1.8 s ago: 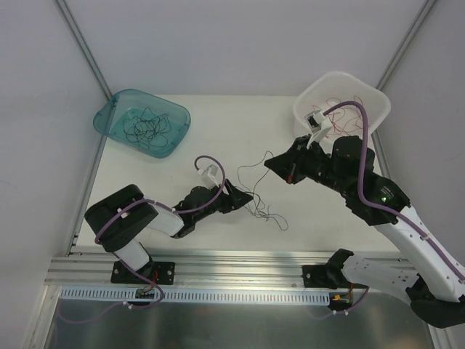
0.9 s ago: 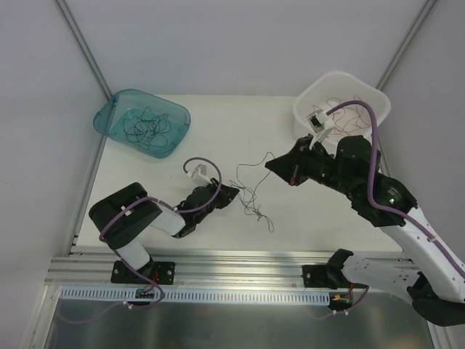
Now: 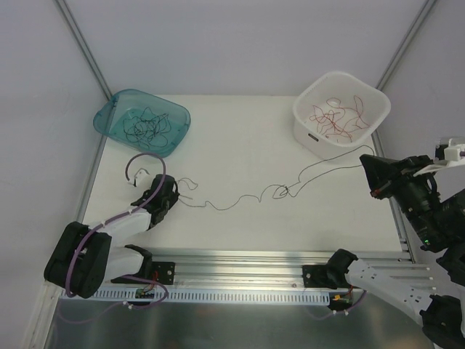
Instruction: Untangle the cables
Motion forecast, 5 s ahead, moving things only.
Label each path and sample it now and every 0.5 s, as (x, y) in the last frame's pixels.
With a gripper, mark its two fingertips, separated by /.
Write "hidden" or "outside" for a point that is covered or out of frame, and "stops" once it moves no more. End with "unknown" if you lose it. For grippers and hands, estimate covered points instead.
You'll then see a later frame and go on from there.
thin black cable: (276, 185) (290, 188) (293, 188) (263, 198) (246, 204) (257, 202) (256, 201) (250, 204) (254, 206) (256, 204) (241, 183)
robot's left gripper: (172, 194)/(173, 193) (161, 196)/(161, 195) (144, 201)/(144, 201) (168, 197)/(184, 185) (199, 200)/(216, 201) (220, 207)/(236, 213) (228, 201)/(245, 208) (235, 195)/(236, 195) (233, 191)/(252, 194) (237, 192)/(256, 196) (243, 192)/(244, 192)
robot's right gripper: (364, 154)/(364, 154) (406, 161)/(406, 161) (415, 170)/(415, 170) (277, 178)/(277, 178) (270, 178)/(270, 178) (275, 176)/(275, 176) (266, 175)/(266, 175) (261, 185)/(269, 182) (274, 196)/(296, 190) (282, 208)/(304, 202) (284, 211)/(305, 206)

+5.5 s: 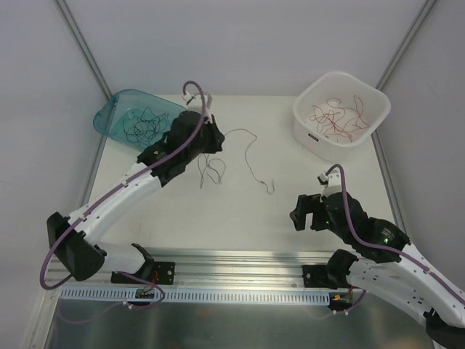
thin black cable: (225, 161) (165, 116) (151, 116) (148, 121) (144, 123) (141, 123) (138, 122) (136, 121) stops
robot's left gripper: (224, 138)/(225, 138) (154, 83)/(155, 83) (129, 86)/(130, 86) (122, 95)/(129, 91) (135, 113)/(158, 102) (177, 129)/(192, 125) (182, 133)/(192, 127) (183, 133)/(190, 128) (186, 131)/(186, 130) (182, 115)/(183, 115) (143, 131)/(160, 123)
robot's right gripper: (291, 214)/(316, 209) (298, 216)/(324, 211) (298, 215)/(324, 211) (296, 217)/(322, 211) (294, 216)/(320, 210) (295, 216)/(321, 210) (297, 219)/(322, 213) stops

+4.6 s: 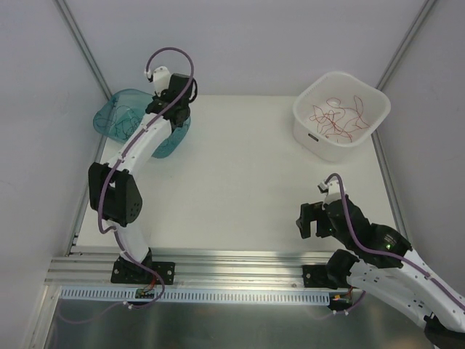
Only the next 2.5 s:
robot's left gripper: (171, 109)/(172, 109) (143, 130)/(165, 122) (130, 138)/(157, 128) (106, 186)/(136, 178) (94, 210)/(121, 196) (95, 211)/(121, 196)
robot's right gripper: (298, 221)/(323, 214) (301, 220)/(326, 214) (316, 215)/(343, 213) (343, 215)/(370, 217) (354, 218)/(378, 222) (355, 217)/(379, 221)

